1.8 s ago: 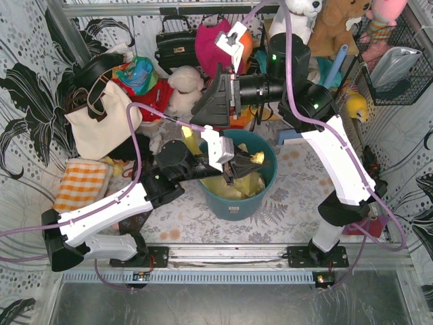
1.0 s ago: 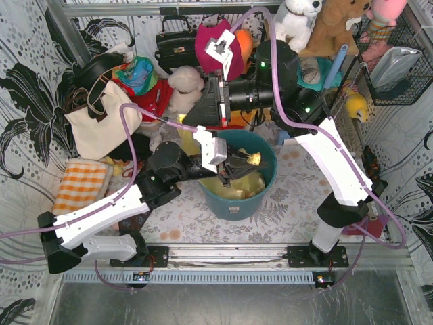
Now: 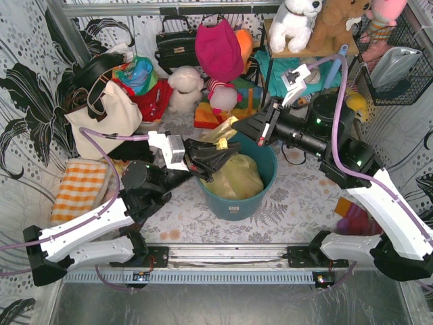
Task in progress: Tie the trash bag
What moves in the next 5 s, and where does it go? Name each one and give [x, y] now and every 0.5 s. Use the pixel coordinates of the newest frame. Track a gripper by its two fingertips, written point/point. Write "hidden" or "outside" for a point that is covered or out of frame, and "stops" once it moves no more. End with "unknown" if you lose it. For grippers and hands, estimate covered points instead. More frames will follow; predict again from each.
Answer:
robot's left gripper: [239, 145]/[239, 145] [234, 136]/[234, 136] [232, 130]/[232, 130] [234, 130]/[234, 130] [234, 129]/[234, 129] [234, 129]/[234, 129] [235, 130]/[235, 130] [235, 130]/[235, 130] stops
robot's right gripper: [234, 123]/[234, 123] [240, 133]/[240, 133] [233, 146]/[233, 146] [228, 156]/[228, 156] [216, 166]/[216, 166] [217, 159]/[217, 159] [217, 152]/[217, 152] [210, 158]/[210, 158] [219, 149]/[219, 149] [224, 145]/[224, 145] [229, 144]/[229, 144]

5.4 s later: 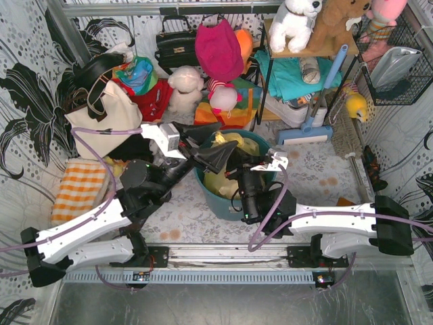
yellow trash bag: [232, 167] [232, 167] [231, 167] [231, 167] [230, 168] [229, 167] [228, 168] [228, 168] [229, 171] [227, 174] [225, 173]
robot's left gripper: [220, 123]/[237, 141] [194, 132]/[213, 150] [206, 135]/[219, 154] [221, 153]/[222, 155] [217, 154]/[217, 154] [218, 156]/[218, 156] [217, 158]/[217, 158] [218, 161]/[218, 161] [218, 161]/[220, 171] [208, 164]/[213, 182] [190, 156]/[201, 171]
robot's right gripper: [232, 144]/[232, 144] [230, 147]/[230, 147] [229, 148]/[229, 148] [227, 148]/[227, 148] [227, 149]/[227, 149] [219, 147]/[219, 147] [214, 142]/[214, 142] [203, 148]/[203, 148] [200, 151]/[200, 151] [197, 155]/[197, 155] [196, 156]/[196, 156]

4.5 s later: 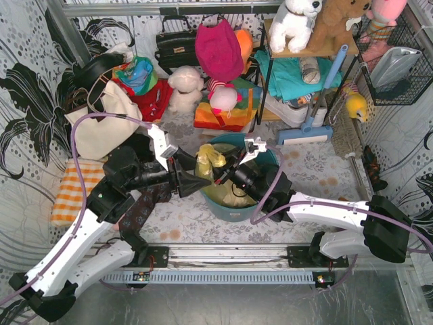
robot's left gripper: [207, 164]/[212, 182] [190, 156]/[200, 171] [197, 146]/[204, 155] [210, 154]/[210, 154] [215, 162]/[215, 162] [214, 165]/[216, 175] [188, 142]/[195, 151] [200, 140]/[207, 144] [207, 144]/[211, 145] [208, 145]/[209, 146] [207, 144]/[207, 144]
robot's right gripper: [197, 155]/[197, 155] [196, 156]/[196, 156] [194, 160]/[194, 160] [194, 161]/[194, 161] [199, 151]/[199, 151] [206, 148]/[206, 148] [206, 148]/[206, 148] [202, 152]/[202, 152] stops

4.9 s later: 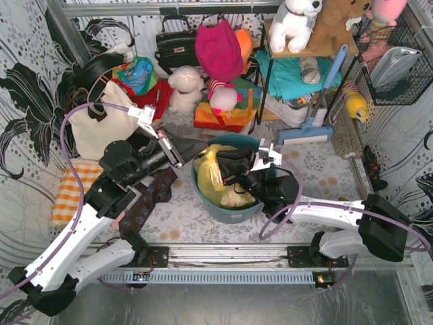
teal trash bin: [234, 178] [228, 180] stops
robot's left gripper: [208, 144]/[208, 144] [206, 143]/[206, 143] [207, 142]/[207, 142] [207, 142]/[207, 142] [207, 142]/[207, 142] [207, 142]/[207, 142] [199, 137]/[199, 137] [186, 139]/[186, 139] [203, 146]/[211, 153] stops
robot's right gripper: [201, 154]/[203, 151] [216, 159]/[219, 154] [233, 158]/[239, 154] [223, 170]/[231, 165] [225, 177]/[227, 176] [228, 176]/[228, 176] [251, 156]/[251, 156] [275, 153]/[275, 153] [269, 151]/[269, 151] [266, 150]/[266, 150] [266, 151]/[266, 151]

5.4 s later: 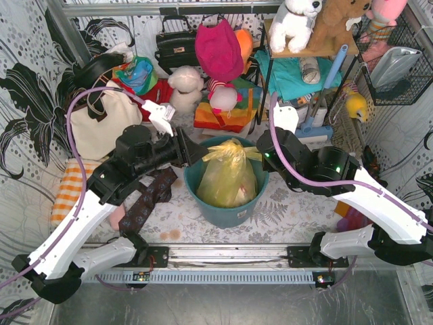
robot's left gripper: [201, 148]/[209, 150] [211, 154]/[217, 156] [221, 159]/[223, 160] [216, 155]/[216, 155] [205, 139]/[205, 139] [189, 143]/[189, 143] [183, 157]/[183, 157] [178, 162]/[178, 162] [174, 147]/[174, 147] [177, 164]/[177, 164] [170, 156]/[170, 156]
robot's right gripper: [265, 151]/[265, 151] [263, 151]/[263, 151] [262, 151]/[262, 151] [265, 150]/[265, 150] [260, 139]/[260, 139] [271, 146]/[271, 146] [290, 154]/[290, 154] [295, 156]/[295, 156] [300, 142]/[300, 142] [302, 155]/[302, 155] [302, 143]/[302, 143]

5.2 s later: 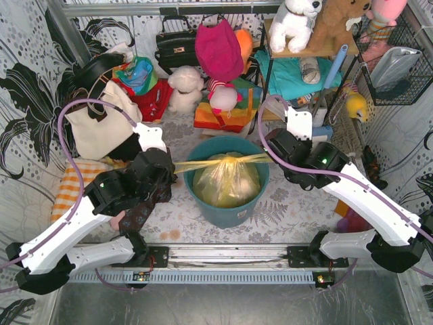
robot's left gripper: [173, 165]/[173, 165] [169, 150]/[169, 150] [171, 153]/[171, 153] [173, 159]/[173, 159] [163, 158]/[175, 158] [144, 141]/[165, 139] [141, 132]/[167, 126] [124, 172]/[145, 161] [133, 162]/[154, 155] [140, 155]/[162, 152] [140, 155]/[162, 152]
robot's right gripper: [299, 154]/[299, 154] [303, 138]/[303, 138] [302, 144]/[302, 144] [301, 149]/[301, 149] [299, 149]/[312, 149] [296, 132]/[323, 131] [300, 111]/[329, 114] [319, 161]/[344, 167] [309, 163]/[331, 168] [302, 158]/[324, 160] [302, 157]/[324, 159]

